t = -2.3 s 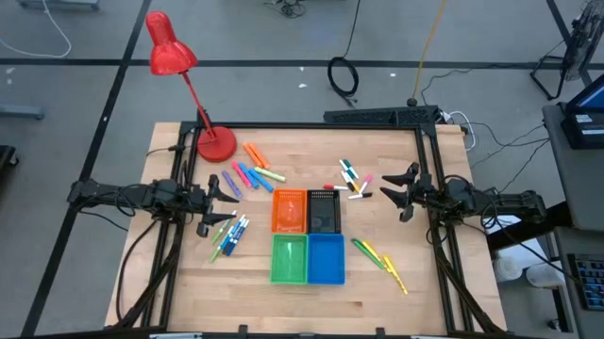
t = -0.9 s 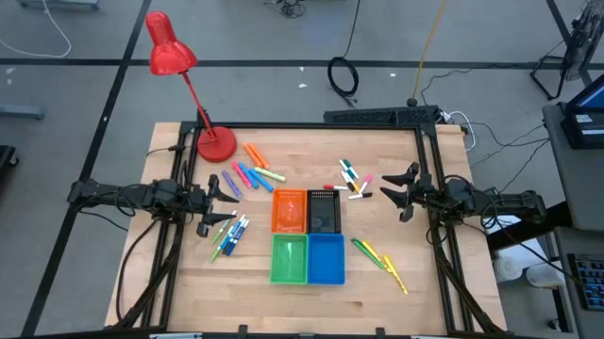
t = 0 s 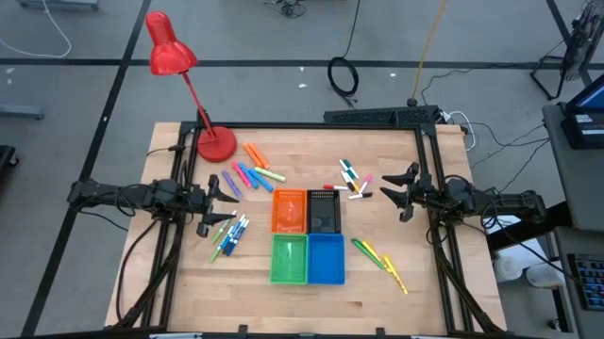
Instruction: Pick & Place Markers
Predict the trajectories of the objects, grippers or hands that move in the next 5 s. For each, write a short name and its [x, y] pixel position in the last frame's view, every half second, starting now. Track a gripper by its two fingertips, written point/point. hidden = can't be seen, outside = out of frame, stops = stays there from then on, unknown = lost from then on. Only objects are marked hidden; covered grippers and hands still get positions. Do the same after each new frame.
green marker: [368, 254] [368, 254] [368, 254] [368, 254] [368, 254] [367, 254] [367, 253] [368, 253] [369, 251] [352, 257] [335, 262]
yellow marker: [395, 275] [395, 275] [395, 275] [395, 275] [395, 275] [395, 275] [395, 275] [399, 272] [406, 268] stops
yellow marker: [377, 256] [377, 256] [377, 256] hidden hidden [378, 252] [379, 251] hidden hidden hidden [382, 245]
robot's right gripper: [377, 191]/[379, 182] [379, 190]/[380, 182] [382, 192]/[381, 185] [367, 243]/[367, 234] [368, 259]/[370, 248] [368, 262]/[370, 252] [372, 258]/[375, 249] [376, 252]/[376, 251] [375, 253]/[375, 252] [350, 267]/[350, 266] [330, 265]/[330, 264]

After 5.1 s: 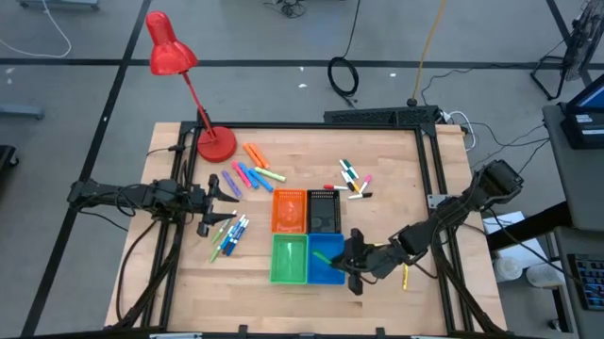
yellow marker: [406, 268] [406, 268] [406, 268] [406, 268] [406, 268] hidden hidden [365, 288] [344, 278] [328, 263] [323, 267]
robot's right gripper: [330, 264]/[330, 262] [330, 264]/[330, 260] [336, 273]/[335, 263] [401, 256]/[407, 249] [406, 268]/[413, 262] [403, 267]/[408, 260] [404, 264]/[404, 263] [381, 281]/[381, 280] [344, 280]/[344, 280] [328, 266]/[328, 263] [328, 266]/[328, 262]

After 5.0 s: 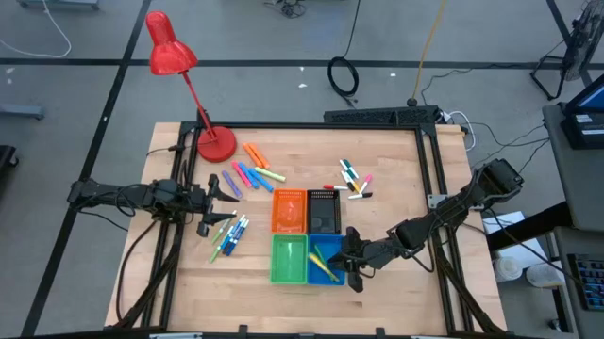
robot's right gripper: [328, 266]/[328, 262] [328, 266]/[328, 262] [328, 266]/[327, 262] [325, 267]/[323, 263] [329, 267]/[327, 262] [368, 242]/[368, 227] [375, 248]/[375, 234] [378, 249]/[378, 238] [380, 247]/[380, 239] stops

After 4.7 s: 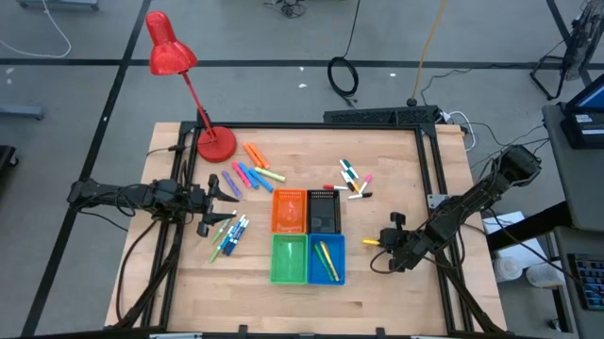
yellow marker: [381, 244] [381, 244] [381, 244] [381, 244] [381, 244] [381, 244] [381, 244] [380, 244] [379, 244] [374, 253] [362, 268]
robot's right gripper: [379, 245]/[379, 243] [378, 244]/[378, 243] [378, 244]/[378, 243] [378, 244]/[378, 242] [378, 244]/[378, 242] [378, 244]/[378, 242] [378, 244]/[378, 242] [376, 245]/[376, 243] [376, 245]/[376, 243] [371, 254]/[370, 252] [361, 274]/[360, 273]

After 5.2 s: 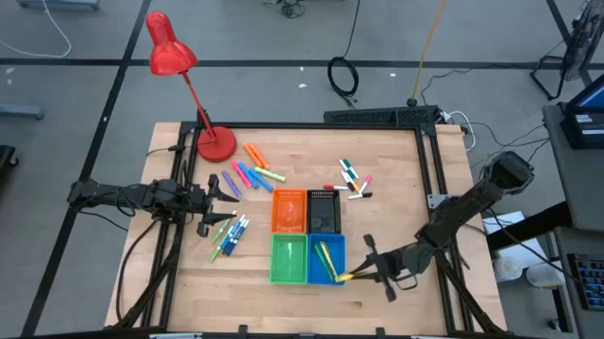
yellow marker: [356, 275] [322, 277] [322, 267] [323, 262] stops
robot's right gripper: [352, 278]/[351, 276] [318, 278]/[317, 276] [319, 268]/[319, 264] [320, 267]/[320, 263] [320, 271]/[320, 261] [342, 254]/[341, 241] [352, 231]/[352, 218] [351, 212]/[353, 201] [363, 162]/[369, 155] [380, 141]/[388, 136] [353, 167]/[356, 160]

